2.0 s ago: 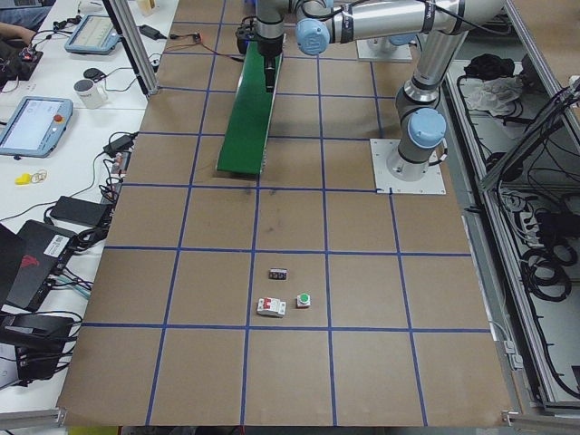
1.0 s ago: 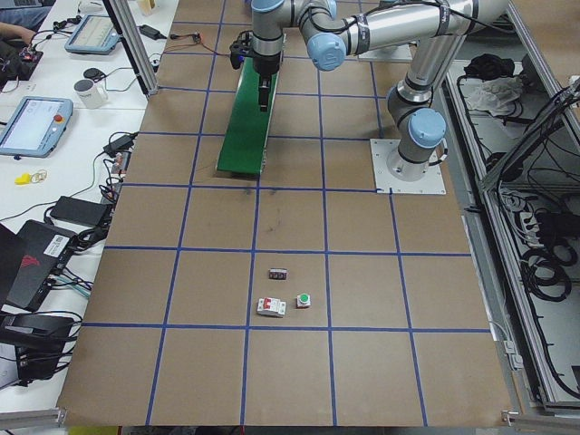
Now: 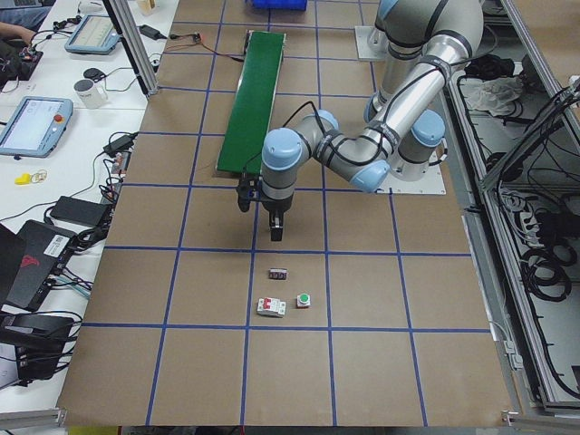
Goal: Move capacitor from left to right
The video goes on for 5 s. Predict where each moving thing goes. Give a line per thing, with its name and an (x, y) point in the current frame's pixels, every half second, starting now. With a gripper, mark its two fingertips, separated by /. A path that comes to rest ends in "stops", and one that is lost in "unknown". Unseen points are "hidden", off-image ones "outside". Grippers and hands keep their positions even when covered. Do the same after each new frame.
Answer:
dark cylindrical capacitor: (278, 274) (278, 274) (278, 274) (278, 274) (272, 263) (259, 243) (247, 223) (240, 204) (237, 185) (234, 166) (234, 156)
robot's left gripper: (275, 237)/(275, 211) (282, 272)/(279, 245) (281, 280)/(279, 254) (282, 283)/(280, 257) (282, 281)/(281, 261) (285, 277)/(285, 268) (263, 251)/(264, 241) (231, 182)/(233, 174) (229, 156)/(231, 149) (235, 162)/(236, 155) (239, 165)/(239, 158)

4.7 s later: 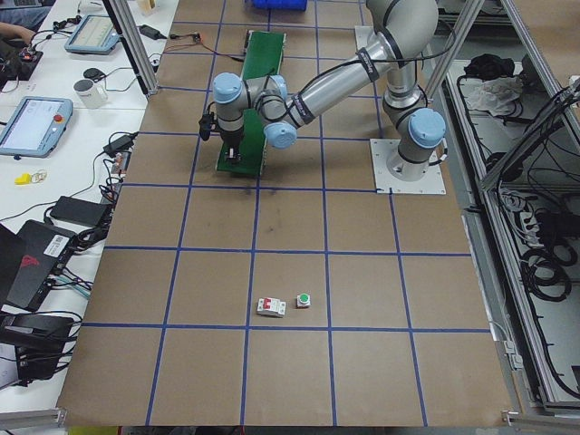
dark cylindrical capacitor: (233, 159) (234, 155) (236, 149) (238, 140) (239, 132) (241, 124) (243, 115) (245, 107) (247, 99) (249, 92) (251, 85)
robot's left gripper: (237, 164)/(238, 156) (239, 163)/(240, 156) (240, 137)/(242, 118) (257, 103)/(258, 83) (265, 88)/(267, 69) stops
robot's right gripper: outside outside outside outside outside outside outside (281, 10)/outside (268, 33)/(270, 19) (265, 40)/(266, 30) (263, 44)/(264, 35)

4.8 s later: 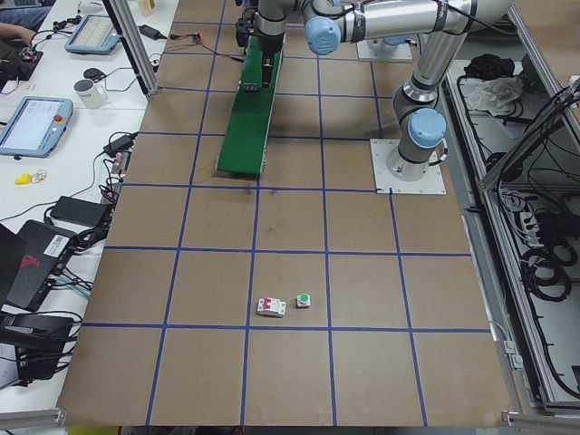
dark cylindrical capacitor: (250, 87) (252, 81) (253, 74) (255, 68) (256, 60) (257, 54) (258, 51) hidden hidden hidden hidden
robot's right gripper: (263, 41)/(264, 32) (265, 47)/(264, 38) (265, 48)/(265, 39) (265, 49)/(265, 41) (264, 51)/(266, 43) (263, 58)/(264, 49) (266, 55)/(266, 51) (261, 24)/(261, 19) outside outside outside

